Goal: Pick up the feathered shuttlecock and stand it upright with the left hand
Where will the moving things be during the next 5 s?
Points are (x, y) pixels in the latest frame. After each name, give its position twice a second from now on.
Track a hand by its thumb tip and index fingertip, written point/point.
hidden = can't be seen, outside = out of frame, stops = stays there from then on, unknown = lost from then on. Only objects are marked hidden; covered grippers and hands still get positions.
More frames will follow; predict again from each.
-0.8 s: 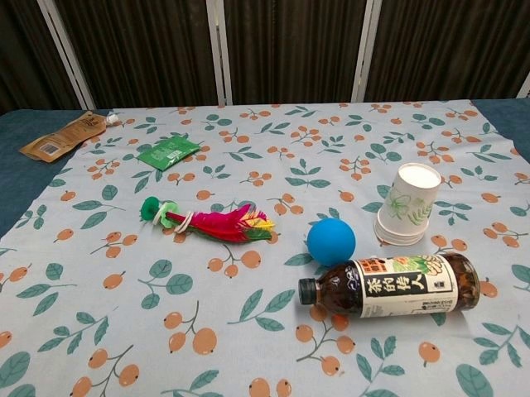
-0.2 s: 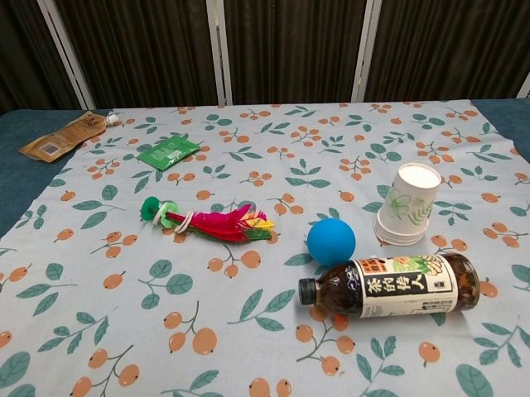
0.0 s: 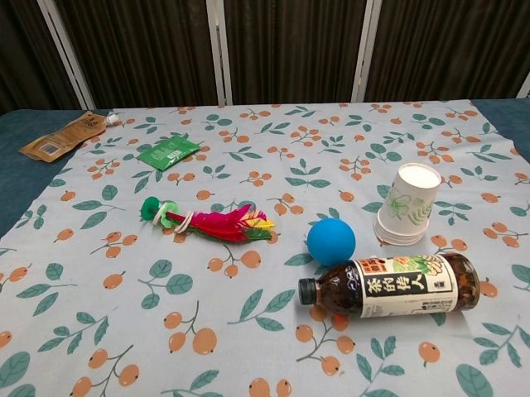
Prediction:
colorful feathered shuttlecock: (209, 222) (209, 222) (209, 222) (209, 222) (209, 222) (209, 222) (209, 222) (209, 221) (210, 217) (206, 195) (183, 159)
left robot hand: outside outside (217, 211)/(225, 193) (242, 215)/(247, 201) (238, 217)/(243, 206) (238, 218)/(241, 208) (238, 219)/(242, 209) (239, 216)/(244, 209) (239, 207)/(244, 201) (222, 173)/(229, 164) (164, 128)/(171, 113)

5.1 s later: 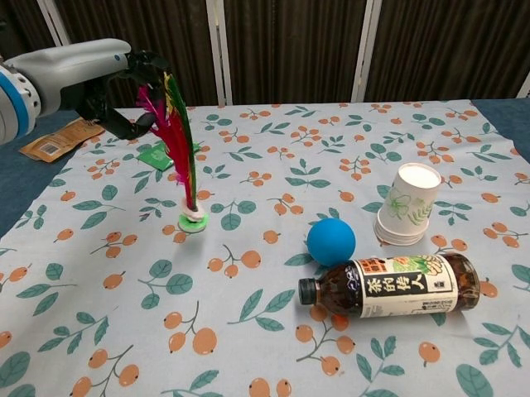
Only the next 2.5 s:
colorful feathered shuttlecock: (177, 152) (165, 167) (157, 184) (143, 193) (121, 187) (117, 185)
left robot hand: (152, 119)/(157, 103) (142, 136)/(154, 118) (134, 153)/(146, 137) (118, 160)/(132, 140) (90, 196)/(119, 123) outside

